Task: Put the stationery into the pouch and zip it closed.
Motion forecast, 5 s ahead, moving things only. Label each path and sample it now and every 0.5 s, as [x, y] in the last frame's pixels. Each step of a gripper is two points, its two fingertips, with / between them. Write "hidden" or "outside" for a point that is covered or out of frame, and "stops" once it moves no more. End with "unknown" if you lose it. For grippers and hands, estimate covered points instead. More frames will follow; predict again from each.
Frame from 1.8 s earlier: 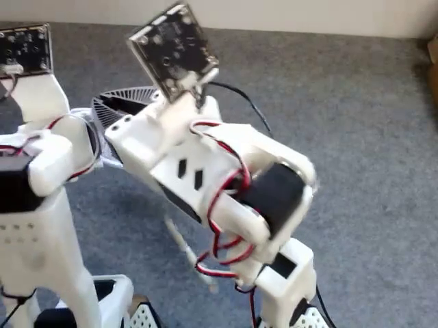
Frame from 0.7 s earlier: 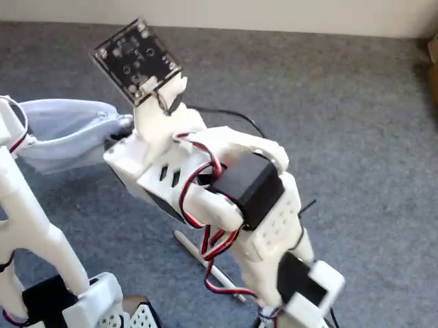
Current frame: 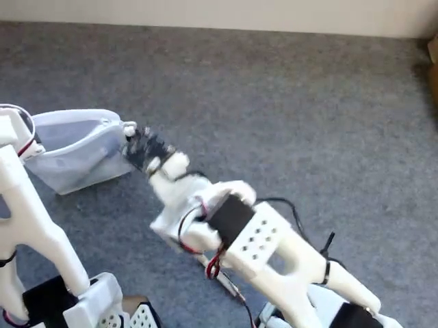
translucent mesh zipper pouch: [77, 149] [66, 149] [66, 149] [66, 149] [112, 148] [141, 149] [141, 151] stops
cream white pen: [209, 266] [209, 266] hidden hidden [199, 225] [183, 180] [162, 140] [143, 110] [144, 130] [160, 149] [157, 151]
green and white glue stick: hidden [93, 170] [93, 170] [93, 170] hidden hidden hidden hidden hidden hidden [141, 153]
left gripper: [37, 147]/[38, 142] [23, 153]/[25, 148] [23, 153]/[25, 148] [23, 153]/[25, 148] [71, 149]/[72, 144] [100, 149]/[102, 144] [101, 151]/[102, 146] stops
right gripper: [169, 216]/[185, 204] [179, 249]/[196, 235] [185, 249]/[196, 239] [190, 249]/[196, 243] [180, 216]/[188, 209] [168, 176]/[179, 167] [147, 134]/[163, 124] [128, 104]/[147, 93] [131, 122]/[148, 109] [152, 140]/[174, 117] [174, 135]/[178, 132]

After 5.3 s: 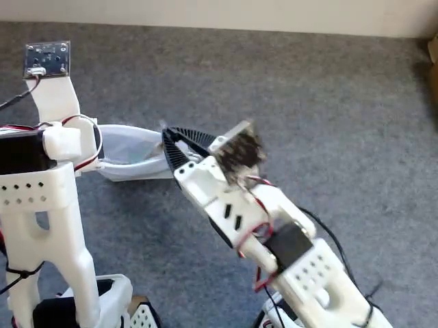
translucent mesh zipper pouch: [141, 153] [141, 154] [141, 154] [141, 155] [141, 155] [141, 155] [141, 155] [141, 155] [141, 159] [156, 167] [202, 183]
cream white pen: [155, 152] hidden hidden hidden hidden hidden hidden hidden hidden [155, 177] [203, 194]
green and white glue stick: [141, 153] [144, 157] [144, 157] [144, 157] [144, 157] [144, 157] [144, 157] [144, 157] [140, 160] [150, 159] [174, 149]
left gripper: [100, 154]/[101, 149] [101, 154]/[102, 150] [101, 154]/[102, 150] [100, 155]/[102, 150] [100, 155]/[101, 151] [100, 156]/[101, 151] [100, 156]/[101, 151] [100, 156]/[101, 151] [100, 156]/[102, 151] [129, 150]/[129, 145] [201, 158]/[201, 153]
right gripper: [163, 131]/[168, 128] [179, 153]/[183, 150] [200, 189]/[205, 184] [195, 182]/[207, 172] [191, 176]/[208, 160] [187, 172]/[210, 151] [186, 178]/[211, 154] [184, 174]/[206, 154] [186, 189]/[195, 181] [195, 228]/[204, 219] [215, 252]/[224, 242]

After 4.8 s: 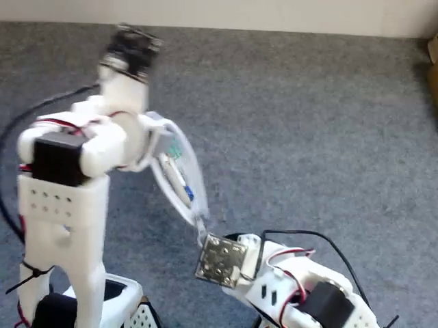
translucent mesh zipper pouch: [177, 169] [240, 204] [259, 201] [260, 189] [263, 188] [259, 183] [251, 179] [242, 179] stops
cream white pen: [175, 180] [245, 215] [270, 195] [273, 179] [274, 177] [267, 173] [259, 171] [250, 173] [247, 173] stops
left gripper: [166, 140]/[166, 135] [254, 186]/[253, 181] [241, 187]/[240, 182] [224, 208]/[223, 203] [242, 208]/[242, 202] [238, 207]/[237, 201] [227, 207]/[225, 202] [211, 210]/[209, 205] stops
right gripper: [208, 247]/[216, 238] [224, 260]/[236, 247] [234, 251]/[248, 237] [246, 243]/[264, 219] [244, 239]/[267, 219] [251, 226]/[267, 206] [259, 211]/[272, 194] [265, 209]/[276, 193] [247, 237]/[274, 203] [225, 253]/[252, 219] [226, 244]/[250, 217]

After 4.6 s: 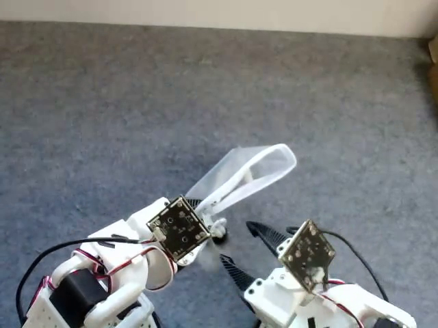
translucent mesh zipper pouch: [239, 178] [240, 179] [240, 180] [241, 181] [240, 180] [240, 178] [217, 173] [162, 159] [116, 154] [103, 184] [83, 202]
cream white pen: [246, 173] [245, 174] [245, 174] [244, 175] [243, 175] [242, 174] [223, 171] [175, 161] [133, 158] [112, 180] [90, 196]
blue pen: hidden hidden hidden hidden hidden hidden hidden hidden [139, 166] [120, 184] [102, 200]
green and white glue stick: hidden hidden hidden hidden hidden hidden hidden hidden [178, 166] [162, 173] [142, 185]
left gripper: [208, 210]/[205, 205] [209, 210]/[206, 205] [210, 211]/[207, 206] [210, 211]/[208, 206] [210, 210]/[207, 206] [210, 209]/[207, 204] [192, 202]/[189, 197] [143, 186]/[141, 181] [100, 179]/[99, 174] [79, 207]/[77, 202] [57, 228]/[51, 223]
right gripper: [220, 255]/[247, 222] [228, 241]/[251, 215] [236, 228]/[254, 208] [246, 213]/[261, 199] [277, 184]/[292, 174] [313, 159]/[329, 150] [316, 161]/[331, 152] [298, 182]/[308, 175] [282, 203]/[288, 199] [277, 227]/[282, 224] [272, 241]/[277, 238]

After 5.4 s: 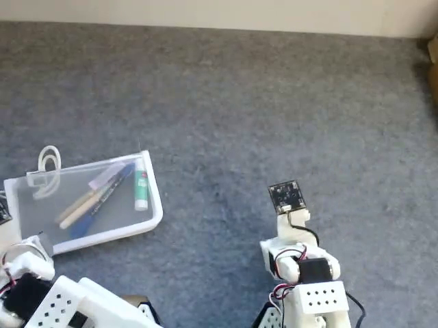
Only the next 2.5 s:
left gripper: [42, 234]/[22, 231] [58, 230]/[42, 230] [91, 225]/[85, 224] [103, 224]/[99, 223] [105, 228]/[101, 227] [105, 229]/[101, 228]

